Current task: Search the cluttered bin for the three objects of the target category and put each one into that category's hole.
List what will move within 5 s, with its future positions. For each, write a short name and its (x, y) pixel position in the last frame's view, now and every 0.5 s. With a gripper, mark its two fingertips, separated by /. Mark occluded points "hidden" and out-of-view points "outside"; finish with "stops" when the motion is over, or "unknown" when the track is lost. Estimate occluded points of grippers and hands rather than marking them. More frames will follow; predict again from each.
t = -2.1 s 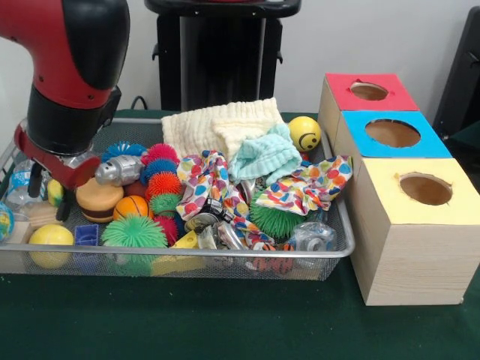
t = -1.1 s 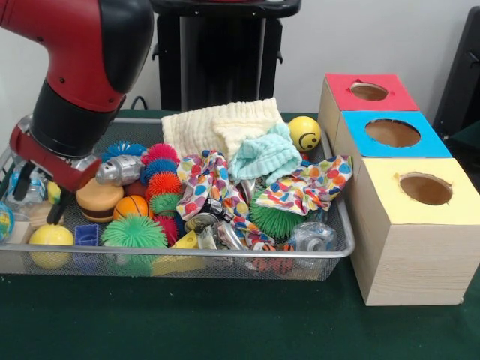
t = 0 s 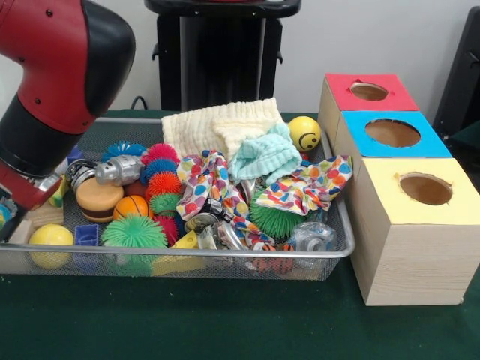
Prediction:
gripper: outside outside outside outside outside outside (54, 183)/(25, 166) (42, 159)/(12, 139) (14, 206)/outside (36, 213)/(10, 199) (82, 203)/(59, 190)

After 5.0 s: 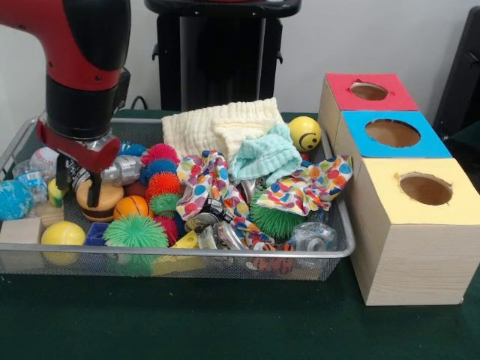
silver toy robot: (122, 170) (122, 170) (124, 160) (130, 149) (137, 142) (127, 149) (124, 157) (120, 164) (124, 166) stops
multicolored spiky caterpillar toy: (162, 180) (162, 180) (165, 179) (165, 179) (165, 179) (165, 179) (164, 180) (164, 180) (165, 180) (172, 178) (182, 180)
crumpled polka-dot paper: (203, 182) (203, 182) (203, 182) (203, 182) (203, 182) (203, 182) (203, 182) (203, 182) (203, 182) (210, 183) (222, 185)
gripper: (82, 203)/(59, 190) (121, 203)/(100, 193) (143, 185)/(123, 174) (152, 169)/(131, 157) (162, 162)/(141, 150) (147, 166)/(126, 153) (145, 177)/(127, 165) (129, 183)/(112, 170) (149, 196)/(130, 185) (175, 186)/(154, 174) (205, 191)/(183, 179)

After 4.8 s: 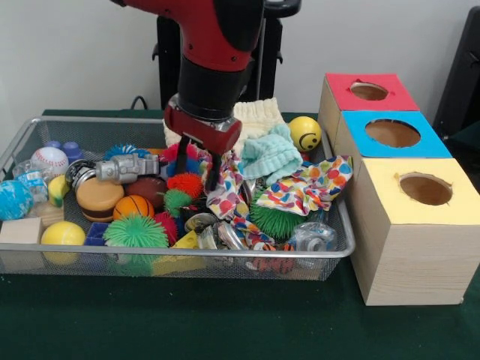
mint green cloth: (269, 156) (269, 156) (269, 156) (270, 155) (272, 154) (273, 153) (271, 153) (262, 153) (251, 156) (247, 157) (247, 157)
silver toy robot: (127, 168) (127, 168) (127, 168) (127, 168) (127, 168) (127, 168) (127, 168) (122, 168) (95, 174) (77, 179) (77, 179)
multicolored spiky caterpillar toy: (182, 177) (182, 184) (187, 187) (195, 184) (198, 180) (198, 178) (198, 178) (186, 177) (150, 172) (134, 173) (135, 174)
crumpled polka-dot paper: (221, 184) (224, 187) (229, 190) (235, 191) (239, 192) (240, 192) (238, 189) (220, 177) (183, 155) (155, 140) (150, 137)
toy hamburger: (100, 200) (100, 200) (100, 200) (100, 200) (100, 200) (100, 200) (100, 200) (95, 200) (86, 206) (82, 209) (82, 209)
gripper: (202, 185)/(179, 174) (202, 203)/(180, 191) (209, 206)/(188, 193) (221, 205)/(202, 192) (237, 205)/(219, 192) (241, 199)/(225, 186) (239, 199)/(223, 185) (214, 191)/(198, 177) (155, 173)/(140, 159) (117, 157)/(103, 143) (111, 154)/(97, 140)

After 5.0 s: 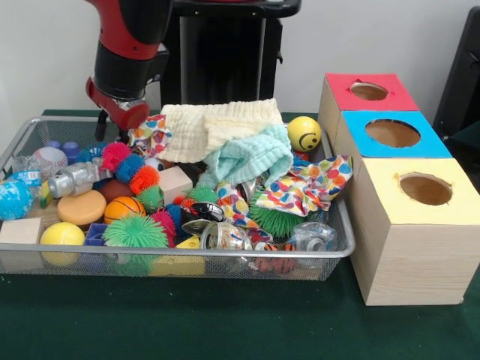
cream cloth: (220, 131) (220, 131) (224, 132) (224, 132) (223, 132) (223, 132) (223, 132) (223, 132) (223, 132) (213, 132) (199, 137)
mint green cloth: (247, 157) (247, 157) (248, 157) (249, 157) (249, 157) (249, 157) (249, 157) (249, 157) (249, 157) (237, 160) (229, 166)
silver toy robot: (77, 179) (78, 179) (78, 178) (78, 178) (78, 178) (78, 178) (78, 178) (78, 178) (78, 178) (67, 181) (64, 184)
multicolored spiky caterpillar toy: (135, 174) (138, 176) (139, 177) (139, 177) (139, 177) (139, 177) (139, 177) (139, 177) (139, 177) (130, 180) (128, 181)
crumpled polka-dot paper: (150, 137) (157, 138) (164, 136) (163, 135) (160, 135) (159, 135) (159, 135) (159, 135) (159, 135) (137, 137) (110, 138)
gripper: (111, 154)/(97, 140) (118, 153)/(103, 139) (143, 144)/(125, 130) (140, 137)/(122, 122) (114, 135)/(95, 118) (124, 128)/(105, 110) (164, 126)/(149, 110) (193, 128)/(181, 112) (213, 134)/(201, 118) (164, 168)/(155, 153) (130, 168)/(117, 153)

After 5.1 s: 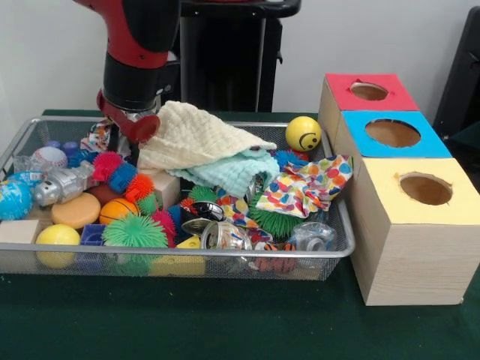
cream cloth: (197, 139) (190, 145) (190, 145) (190, 145) (190, 145) (190, 145) (190, 145) (190, 145) (189, 152) (184, 156) (168, 147)
mint green cloth: (228, 167) (228, 169) (228, 169) (228, 169) (228, 169) (228, 169) (228, 169) (228, 170) (230, 177) (227, 181) (211, 173)
silver toy robot: (64, 184) (72, 191) stops
crumpled polka-dot paper: (105, 138) (110, 131) (110, 131) (110, 131) (110, 131) (110, 131) (110, 131) (110, 131) (110, 131) (110, 131) (92, 129)
gripper: (123, 168)/(109, 154) (85, 159)/(69, 145) (12, 144)/outside (20, 119)/(4, 102) (81, 119)/(63, 102) (123, 130)/(105, 114) (162, 142)/(145, 127) (193, 157)/(178, 142) (201, 184)/(188, 169) (191, 203)/(177, 189) (169, 182)/(155, 168)

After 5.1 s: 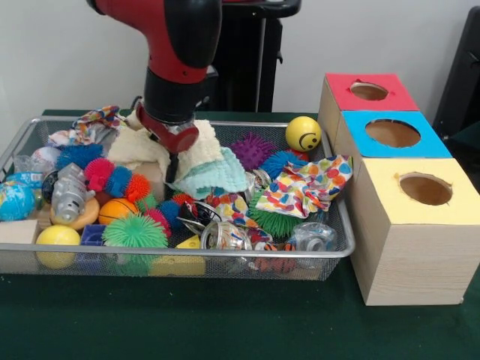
cream cloth: (165, 146) (155, 142) (150, 139) (123, 115) (79, 66) (56, 31) (26, 52) (17, 121) (58, 150) (89, 156) (90, 166)
mint green cloth: (208, 172) (199, 169) (193, 167) (163, 152) (109, 122) (79, 101) (49, 105) (46, 161) (72, 179) (90, 182) (94, 191)
crumpled polka-dot paper: (89, 129) (83, 128) (80, 129) (74, 130) (67, 130) (66, 131) (98, 130) (98, 130) (98, 130) hidden (96, 129)
gripper: (162, 176)/(147, 162) (145, 152)/(145, 152) (141, 148)/(141, 148) (105, 107)/(105, 107) (75, 42)/(75, 42) outside outside outside (63, 118)/(63, 118) (121, 119)/(121, 119) (120, 127)/(104, 110)

